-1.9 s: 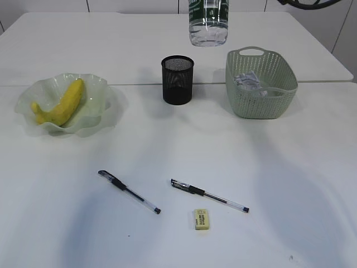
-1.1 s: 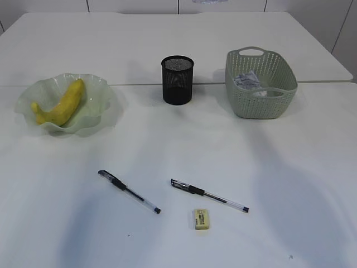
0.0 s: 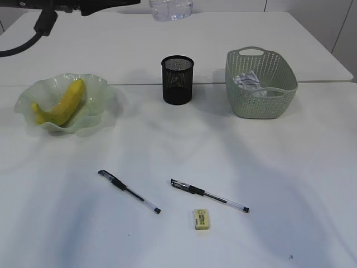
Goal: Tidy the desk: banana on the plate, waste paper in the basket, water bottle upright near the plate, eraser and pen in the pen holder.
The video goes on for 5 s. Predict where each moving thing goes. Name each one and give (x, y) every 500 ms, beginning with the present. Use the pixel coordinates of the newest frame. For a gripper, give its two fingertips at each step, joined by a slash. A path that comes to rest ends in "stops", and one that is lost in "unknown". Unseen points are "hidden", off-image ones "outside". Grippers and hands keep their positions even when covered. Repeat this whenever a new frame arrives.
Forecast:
clear water bottle with green label: (171, 9) (172, 7) (174, 6) (172, 5) (170, 4) (167, 3) (156, 4) (151, 5) (149, 6) stops

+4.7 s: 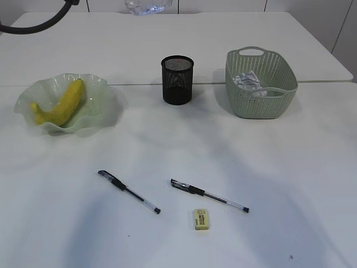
clear water bottle with green label: (148, 7) (148, 7) (148, 7) (148, 7) (147, 7) (146, 9) (139, 12) (126, 11) (90, 11) (72, 10) (57, 12)

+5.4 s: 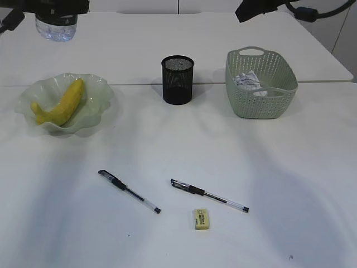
clear water bottle with green label: (56, 14) (47, 34) (39, 61) (24, 78) (10, 73) (9, 67) (7, 72) (4, 112) (6, 130) (9, 137) (12, 141)
robot's left gripper: outside (51, 31)/(62, 39) (57, 65)/(67, 72) (26, 91)/(37, 93) (22, 81)/(33, 81) (21, 71)/(33, 72) (12, 71)/(23, 76) (3, 103)/(15, 108) (14, 135)/(24, 140) (15, 133)/(26, 137) (29, 145)/(37, 151)
robot's right gripper: (242, 17)/(261, 9) (243, 17)/(261, 9) (243, 16)/(261, 8) (243, 16)/(261, 8) (243, 16)/(261, 8) (242, 15)/(261, 7) (242, 15)/(261, 7) (242, 14)/(261, 6) (243, 13)/(261, 3) stops

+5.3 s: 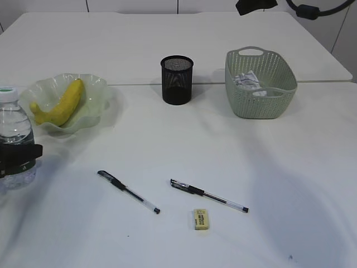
clear water bottle with green label: (14, 140) (14, 129) (36, 127) (42, 122) (46, 121) (49, 122) (49, 122) (50, 122) (51, 120) (61, 118) (81, 120)
robot's left gripper: (27, 136)/(36, 145) (26, 124)/(35, 133) (55, 124)/(62, 134) (57, 117)/(64, 128) (57, 117)/(64, 128) (63, 119)/(70, 130) (63, 119)/(70, 130) (63, 119)/(70, 130) (64, 117)/(71, 128) (85, 119)/(91, 131) (96, 118)/(101, 130)
robot's right gripper: (243, 10)/outside (243, 9)/outside (243, 8)/outside (243, 8)/outside (243, 7)/outside (243, 4)/outside (243, 0)/outside stops

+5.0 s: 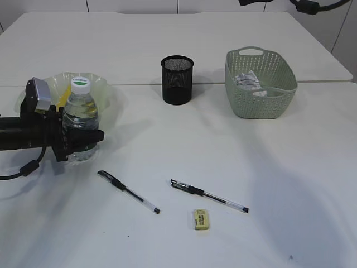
robot's left gripper: (96, 118)/(101, 130) (95, 117)/(100, 129) (95, 117)/(100, 129) (95, 117)/(100, 128) (94, 117)/(100, 128) (94, 116)/(101, 129) (95, 112)/(102, 126) (95, 109)/(103, 122) (91, 104)/(100, 115) (89, 92)/(98, 104) (87, 79)/(96, 91)

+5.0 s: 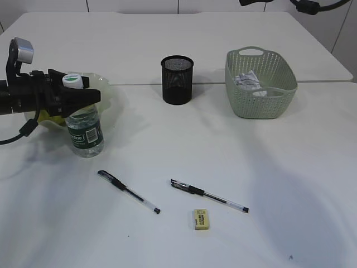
robot's left gripper: (87, 79)/(96, 91) (84, 66)/(93, 77) (76, 38)/(86, 51) outside outside outside outside outside outside outside outside
robot's right gripper: (244, 0)/outside (244, 0)/outside (245, 0)/outside outside outside (235, 16)/(255, 15) (229, 17)/(249, 23) outside/(276, 0) (272, 50)/(295, 51) (262, 93)/(279, 91) (259, 94)/(279, 97)

